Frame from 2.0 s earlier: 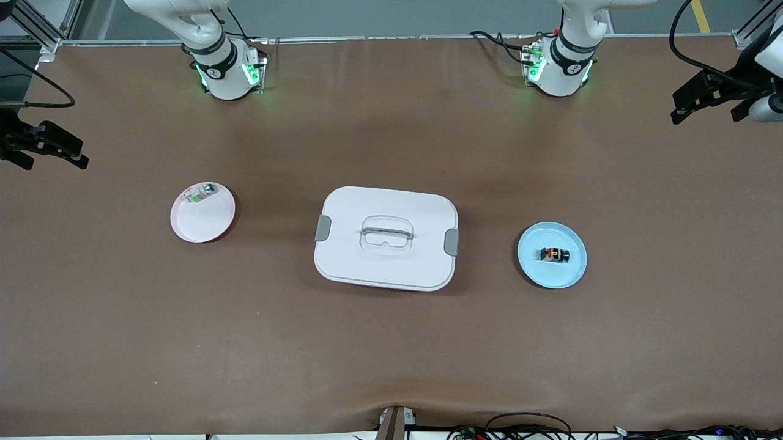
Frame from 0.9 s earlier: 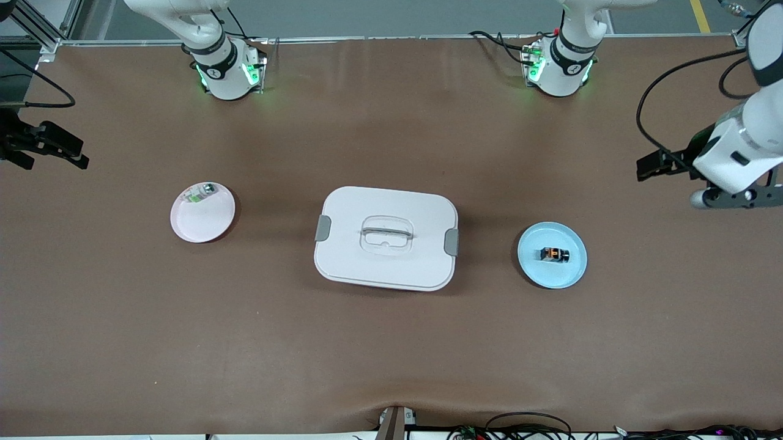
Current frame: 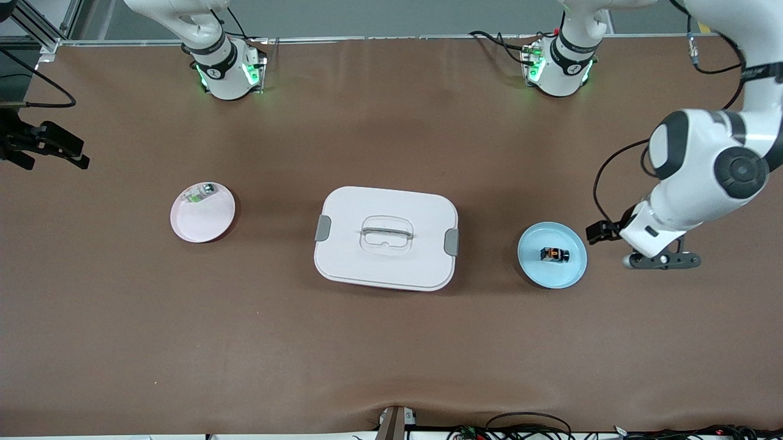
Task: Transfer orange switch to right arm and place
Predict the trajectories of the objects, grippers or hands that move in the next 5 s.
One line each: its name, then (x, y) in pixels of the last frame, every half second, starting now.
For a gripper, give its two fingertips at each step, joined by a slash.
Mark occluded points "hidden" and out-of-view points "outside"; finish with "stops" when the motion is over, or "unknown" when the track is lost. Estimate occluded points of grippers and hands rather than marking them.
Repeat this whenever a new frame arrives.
orange and black switch: (554, 254) (554, 254) (554, 254) (554, 254) (555, 253) (557, 249) (562, 241) (525, 222) (445, 191) (401, 182) (357, 172)
robot's left gripper: (593, 241)/(632, 240) (565, 247)/(600, 248) (549, 254)/(582, 255) (544, 253)/(576, 255) (539, 253)/(566, 255) (545, 255)/(570, 257) (550, 241)/(578, 242) (513, 225)/(541, 220) (433, 196)/(458, 183) (371, 178)/(394, 161) (341, 176)/(357, 152)
robot's right gripper: (34, 165)/(85, 164) (34, 165)/(85, 164) (34, 165)/(85, 164) (34, 165)/(85, 164) (34, 165)/(85, 164) (34, 165)/(86, 164) (32, 165)/(84, 164) (34, 163)/(85, 163) (75, 154)/(125, 149) (156, 135)/(199, 127) (218, 145)/(254, 136)

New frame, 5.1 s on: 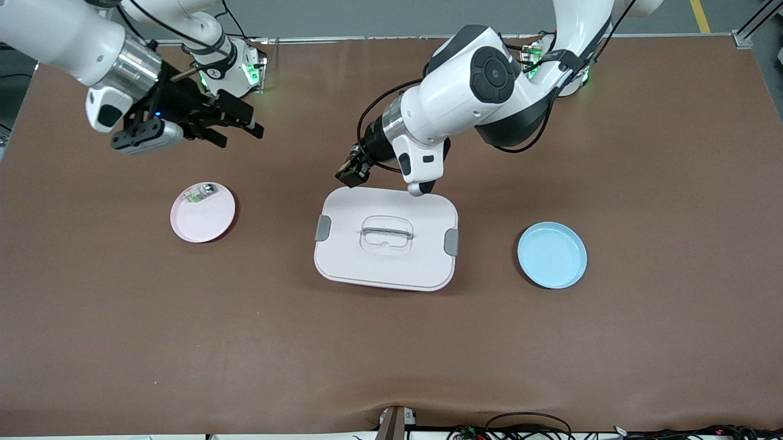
orange and black switch: (349, 170) (346, 167) (346, 167) (347, 167) (347, 167) (347, 167) (346, 167) (344, 166) (339, 165) (280, 171) (221, 176)
robot's left gripper: (339, 177)/(353, 151) (337, 176)/(346, 148) (337, 176)/(346, 148) (338, 178)/(347, 149) (338, 179)/(346, 150) (337, 180)/(345, 151) (336, 182)/(344, 153) (334, 184)/(341, 154) (327, 186)/(337, 149) (332, 188)/(338, 147) (377, 190)/(390, 152)
robot's right gripper: (228, 143)/(263, 134) (270, 139)/(299, 135) (288, 148)/(314, 145) (318, 156)/(346, 152) (335, 163)/(364, 159) (332, 168)/(362, 162) (343, 170)/(357, 167) (342, 171)/(354, 169) (341, 171)/(354, 169) (303, 170)/(317, 165) (217, 176)/(233, 166)

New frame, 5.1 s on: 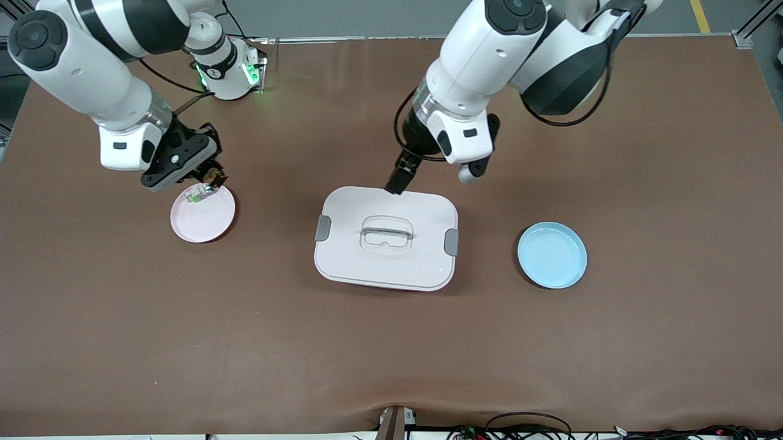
orange and black switch: (210, 177) (171, 191) (173, 200) (188, 206) (198, 215) stops
robot's left gripper: (388, 189)/(404, 153) (457, 219)/(485, 189) (534, 238)/(573, 217) (614, 245)/(661, 234) (647, 234)/(695, 223) (650, 222)/(700, 211) (653, 215)/(704, 204) (675, 207)/(727, 195) (683, 195)/(738, 184) (698, 162)/(754, 155) (694, 142)/(751, 137)
robot's right gripper: (204, 178)/(219, 167) (156, 199)/(166, 185) (162, 211)/(169, 197) (185, 213)/(190, 200) (194, 222)/(199, 209) (197, 224)/(201, 212) (198, 224)/(202, 212) (193, 228)/(200, 207) (187, 231)/(197, 202) (168, 230)/(186, 201) (153, 217)/(183, 199)

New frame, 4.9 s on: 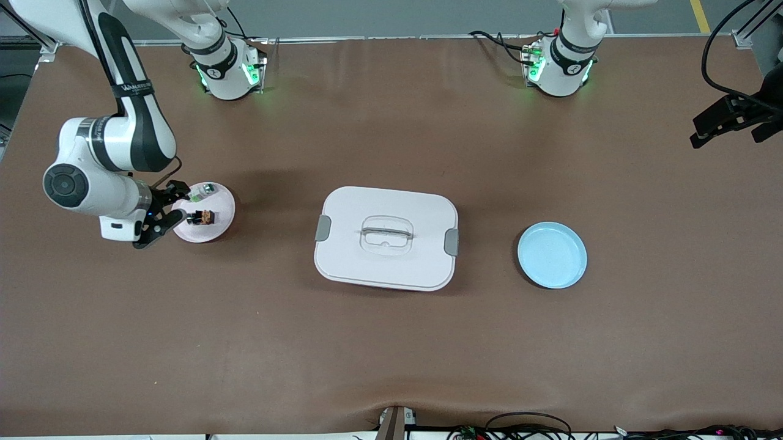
robot's left gripper: (695, 144)/(752, 139) (699, 139)/(756, 134) (692, 136)/(748, 132) (690, 136)/(746, 132) (686, 134)/(741, 131) (679, 130)/(735, 128) stops
robot's right gripper: (157, 218)/(184, 197) (144, 214)/(179, 206) (122, 218)/(160, 220) (97, 237)/(137, 241) (69, 228)/(112, 233) (35, 191)/(84, 190) (33, 169)/(81, 169) (26, 150)/(76, 150) (21, 138)/(72, 136) (10, 142)/(61, 143) (0, 155)/(53, 155)

